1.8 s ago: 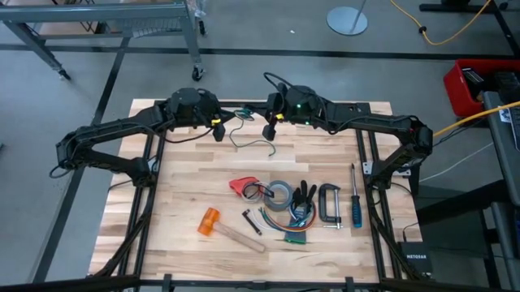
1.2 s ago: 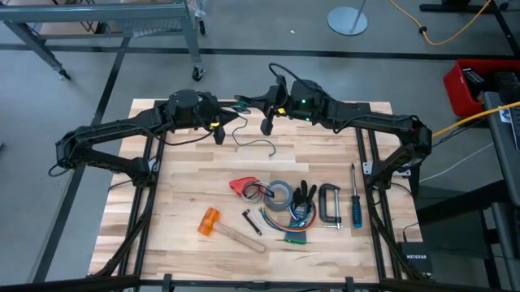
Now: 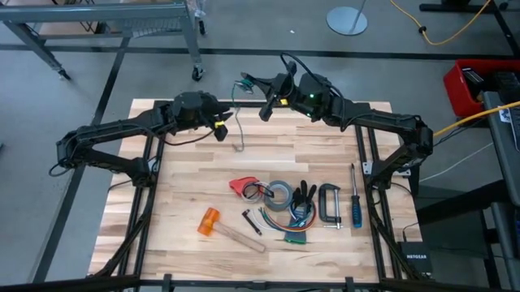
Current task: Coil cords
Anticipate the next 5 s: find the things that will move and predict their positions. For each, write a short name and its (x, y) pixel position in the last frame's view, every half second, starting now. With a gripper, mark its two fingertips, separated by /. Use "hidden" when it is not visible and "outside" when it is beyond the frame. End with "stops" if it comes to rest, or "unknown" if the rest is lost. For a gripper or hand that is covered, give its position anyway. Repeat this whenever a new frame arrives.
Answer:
green cord: (240, 103) (239, 102) (239, 102) (239, 102) (240, 99) (240, 97) (239, 96) (239, 96) (240, 101) (240, 107) (240, 114)
robot's left gripper: (229, 109)/(232, 112) (233, 110)/(235, 114) (237, 117)/(239, 122) (234, 108)/(237, 112) (237, 101)/(240, 104) (238, 98)/(239, 100) (239, 98)/(239, 98) (246, 102)/(246, 102) (254, 113)/(254, 113) (251, 122)/(251, 122) (251, 121)/(251, 121)
robot's right gripper: (253, 80)/(253, 80) (252, 80)/(252, 80) (252, 80)/(252, 79) (252, 79)/(252, 79) (254, 75)/(254, 75) (254, 72)/(254, 72) (254, 72)/(254, 72) (246, 72)/(246, 72) (243, 69)/(243, 69) (242, 86)/(242, 86) (238, 87)/(238, 87)

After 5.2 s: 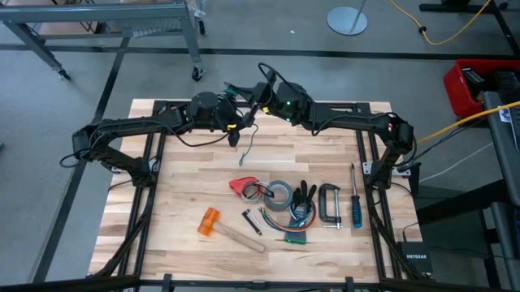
green cord: (240, 117) (242, 118) (245, 111) (258, 88) (259, 85) (258, 85) (257, 86) (252, 87) (260, 85) (272, 77) (269, 78)
robot's left gripper: (252, 122)/(252, 122) (252, 121)/(252, 121) (250, 122)/(251, 123) (250, 106)/(253, 111) (254, 96)/(257, 100) (253, 94)/(256, 97) (252, 88)/(256, 91) (252, 88)/(253, 89) (254, 90)/(258, 95) (257, 87)/(264, 93) (259, 84)/(265, 90)
robot's right gripper: (236, 90)/(236, 89) (240, 93)/(240, 93) (247, 84)/(247, 84) (275, 67)/(275, 67) (273, 69)/(273, 69) (271, 68)/(271, 68) (270, 68)/(270, 68) (267, 68)/(267, 68) (277, 65)/(277, 65) (285, 61)/(285, 61) (284, 61)/(284, 61)

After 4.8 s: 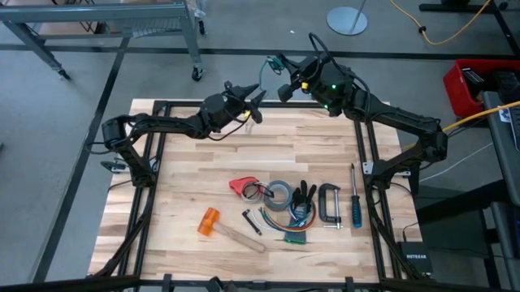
green cord: (269, 78) (269, 79) (268, 80) (266, 82) (261, 84) (255, 88) (255, 97) (255, 102) (255, 105) (257, 110) (258, 115)
robot's left gripper: (259, 85)/(265, 90) (260, 86)/(264, 89) (261, 86)/(263, 88) (262, 87)/(265, 91) (264, 89)/(264, 89) (264, 89)/(264, 89) (269, 108)/(269, 108) (269, 116)/(269, 116) (267, 119)/(267, 119) (268, 131)/(268, 131) (269, 130)/(269, 130)
robot's right gripper: (285, 61)/(285, 61) (284, 61)/(284, 61) (283, 61)/(283, 61) (282, 61)/(283, 61) (280, 63)/(280, 63) (259, 63)/(259, 63) (254, 72)/(254, 72) (255, 73)/(255, 73) (258, 82)/(258, 82) (255, 95)/(255, 95) (257, 102)/(257, 102)

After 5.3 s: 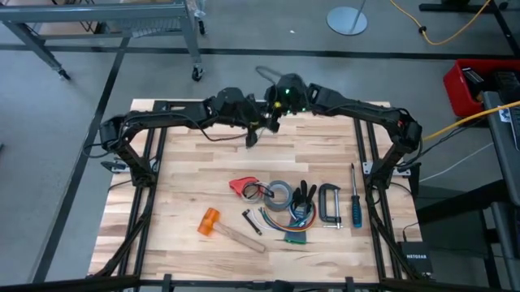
green cord: (259, 118) (260, 122) (257, 126) (255, 129) (253, 133) (250, 136) (248, 130) (250, 110) (262, 94) (272, 90) (274, 89)
robot's left gripper: (271, 122)/(271, 122) (267, 115)/(267, 115) (258, 115)/(258, 115) (265, 119)/(265, 119) (257, 121)/(257, 121) (246, 126)/(246, 126) (244, 129)/(244, 129) (252, 120)/(253, 122) (249, 116)/(251, 121) (262, 108)/(264, 112) (271, 105)/(273, 109)
robot's right gripper: (259, 111)/(259, 111) (263, 115)/(263, 115) (264, 117)/(264, 117) (257, 106)/(257, 106) (266, 116)/(266, 116) (262, 126)/(262, 126) (258, 115)/(258, 115) (259, 87)/(259, 87) (274, 72)/(274, 72) (288, 74)/(288, 74) (289, 73)/(289, 72)

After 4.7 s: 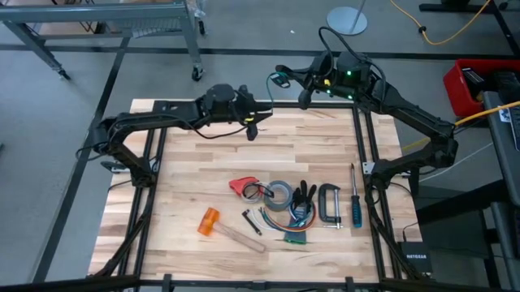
green cord: (275, 89) (274, 89) (274, 89) (273, 89) (273, 88) (267, 89) (262, 87) (257, 92) (263, 90) (270, 86) (270, 86)
robot's left gripper: (270, 108)/(271, 112) (271, 105)/(273, 109) (270, 104)/(272, 108) (269, 104)/(271, 108) (270, 106)/(270, 106) (274, 107)/(274, 107) (274, 106)/(274, 106) (275, 120)/(275, 120) (271, 123)/(271, 123) (267, 117)/(268, 121) (268, 101)/(271, 108)
robot's right gripper: (289, 73)/(289, 73) (289, 72)/(289, 72) (288, 71)/(288, 71) (288, 71)/(288, 71) (288, 68)/(288, 68) (277, 67)/(277, 67) (266, 65)/(266, 65) (259, 71)/(259, 71) (264, 76)/(264, 76) (285, 69)/(285, 69) (289, 67)/(289, 67)

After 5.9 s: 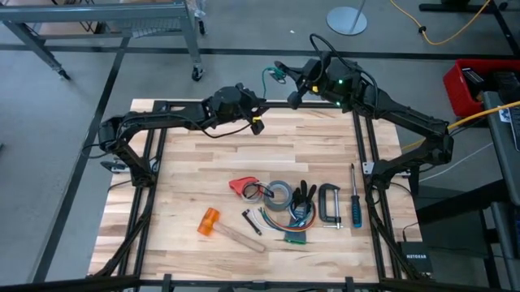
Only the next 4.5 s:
green cord: (271, 86) (272, 89) (272, 90) (272, 89) (271, 90) (266, 91) (264, 99) (262, 108) (264, 113) (265, 117)
robot's left gripper: (266, 100)/(269, 106) (265, 102)/(268, 107) (265, 101)/(268, 107) (265, 102)/(268, 107) (266, 104)/(267, 105) (267, 105)/(267, 105) (277, 113)/(277, 113) (273, 129)/(273, 129) (269, 126)/(269, 126) (260, 119)/(260, 119)
robot's right gripper: (286, 70)/(286, 70) (287, 72)/(287, 72) (287, 74)/(287, 74) (286, 73)/(286, 73) (286, 72)/(286, 72) (276, 74)/(276, 74) (266, 66)/(266, 66) (262, 83)/(262, 83) (264, 98)/(264, 98) (273, 110)/(273, 109)

